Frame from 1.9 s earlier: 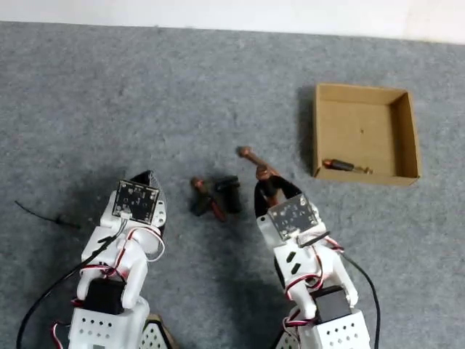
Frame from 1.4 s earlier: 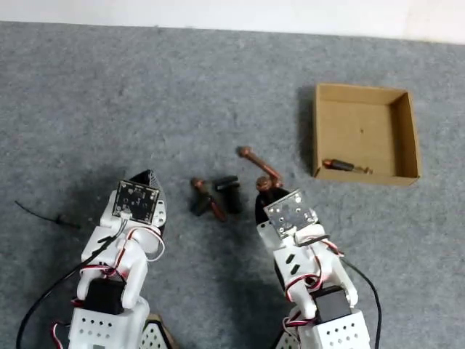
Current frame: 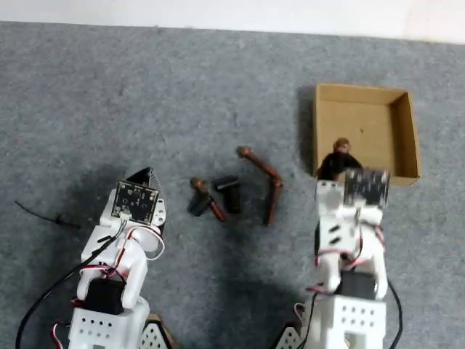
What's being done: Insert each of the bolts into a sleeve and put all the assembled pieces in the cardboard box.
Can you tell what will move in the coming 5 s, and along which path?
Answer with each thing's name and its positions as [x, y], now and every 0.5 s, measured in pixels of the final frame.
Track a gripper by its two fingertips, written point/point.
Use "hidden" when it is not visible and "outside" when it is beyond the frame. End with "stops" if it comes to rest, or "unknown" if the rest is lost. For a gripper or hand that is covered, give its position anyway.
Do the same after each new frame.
copper bolt: [339, 162] [363, 133] hidden [353, 151] stops
black sleeve: [339, 162] hidden hidden [355, 146] stops
right gripper: [330, 155]/[347, 155] [354, 133]/[369, 138] [352, 145]/[368, 151] [315, 157]/[339, 161] [260, 181]/[283, 177] [229, 196]/[251, 187] [223, 200]/[244, 191] [225, 199]/[245, 191] [225, 198]/[246, 190] [220, 197]/[241, 189] [215, 195]/[235, 187]

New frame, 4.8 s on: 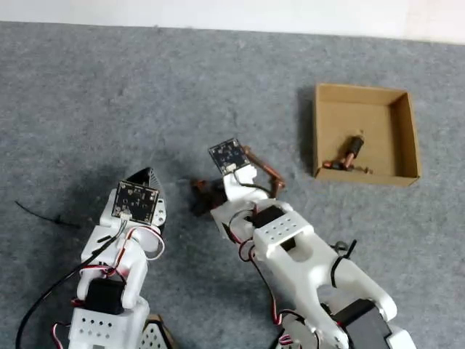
black sleeve: hidden hidden hidden hidden [259, 181] [272, 174] [284, 166] stops
right gripper: [216, 197]/[237, 188] [214, 193]/[231, 185] [227, 189]/[241, 183] [248, 185]/[262, 180] [251, 181]/[266, 176] [263, 172]/[279, 167] [276, 163]/[292, 158] stops

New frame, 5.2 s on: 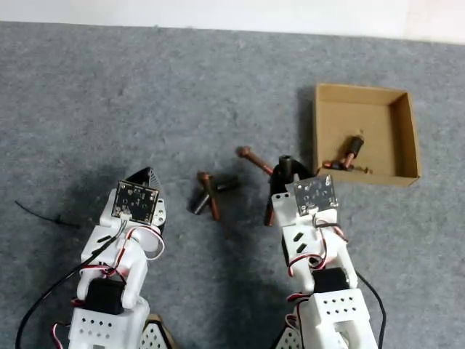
black sleeve: [286, 169] [291, 174] [302, 181] [307, 178] [307, 178] [307, 178] [307, 178] [308, 177] [309, 172] stops
right gripper: [278, 165]/[294, 161] [282, 170]/[299, 167] [293, 176]/[310, 173] [299, 172]/[316, 169] [299, 172]/[316, 169] [299, 172]/[316, 169] [299, 172]/[316, 169] [299, 171]/[316, 168] [300, 167]/[318, 164] stops

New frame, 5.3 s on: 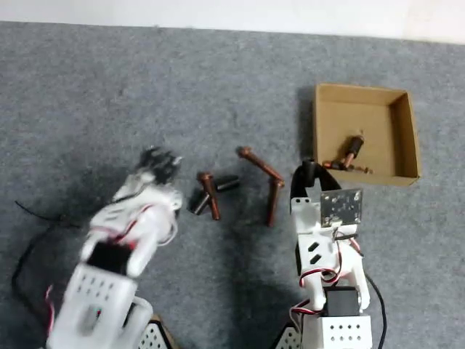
black sleeve: [309, 172] [309, 172] [309, 172] [309, 172] [309, 172] [309, 172] [309, 172] [309, 172] [305, 173] [287, 175] [267, 180]
copper bolt: [210, 196] [210, 196] [209, 196] [206, 196] [204, 196] [204, 196] [204, 196] [201, 198] [195, 196] [182, 174] [177, 159]
black sleeve: [201, 202] hidden [200, 202] [197, 202] [194, 203] [193, 206] [193, 208] [191, 210] [187, 215] stops
left gripper: [163, 177]/[167, 180] [191, 186]/[203, 189] [192, 189]/[212, 190] [195, 190]/[213, 191] [198, 191]/[212, 192] [199, 192]/[211, 193] [198, 192]/[209, 193] [196, 193]/[207, 195] [190, 191]/[201, 192] [177, 170]/[188, 169] [171, 155]/[183, 153]
right gripper: [300, 167]/[318, 164] [300, 167]/[318, 164] [300, 167]/[318, 164] [300, 167]/[318, 164] [300, 167]/[318, 164] [300, 167]/[318, 164] [300, 167]/[318, 164] [300, 167]/[318, 164] [296, 168]/[314, 165] [278, 172]/[295, 166] [258, 177]/[274, 170]

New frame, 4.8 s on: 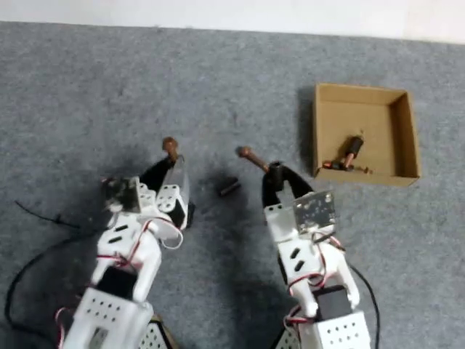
black sleeve: [276, 177] [254, 184] [247, 191] [241, 197] [241, 197] [244, 196] [250, 194] [251, 193] [251, 193] [253, 192] [255, 191]
copper bolt: [174, 161] [182, 156] [199, 163] [209, 168] [213, 171] [213, 172] [201, 168] [191, 168] [186, 180] [175, 189] [162, 192]
left gripper: [169, 157]/[181, 156] [175, 153]/[186, 149] [192, 160]/[204, 156] [203, 165]/[215, 161] [207, 167]/[219, 164] [207, 169]/[219, 166] [194, 164]/[206, 161] [184, 164]/[196, 161] [180, 177]/[192, 175] [170, 186]/[181, 184] [156, 189]/[167, 186]
right gripper: [267, 174]/[284, 167] [244, 182]/[260, 174] [238, 190]/[252, 180] [232, 197]/[246, 185] [232, 197]/[246, 185] [235, 196]/[248, 184] [240, 193]/[254, 182] [242, 192]/[256, 182] [242, 192]/[256, 182] [243, 192]/[258, 181] [246, 191]/[261, 180]

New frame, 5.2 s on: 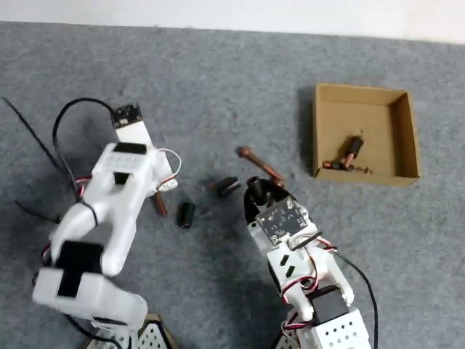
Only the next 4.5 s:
copper bolt: [156, 193] [158, 194] [158, 194] [157, 195] [156, 192] [153, 188] hidden [146, 177] [142, 168] [139, 156]
left gripper: [150, 190]/[161, 187] [152, 192]/[163, 188] [152, 192]/[163, 188] [151, 193]/[162, 190] [150, 189]/[160, 185] [147, 185]/[157, 180] [139, 182]/[150, 177] [141, 175]/[151, 170] [137, 163]/[148, 158] [134, 153]/[144, 148]

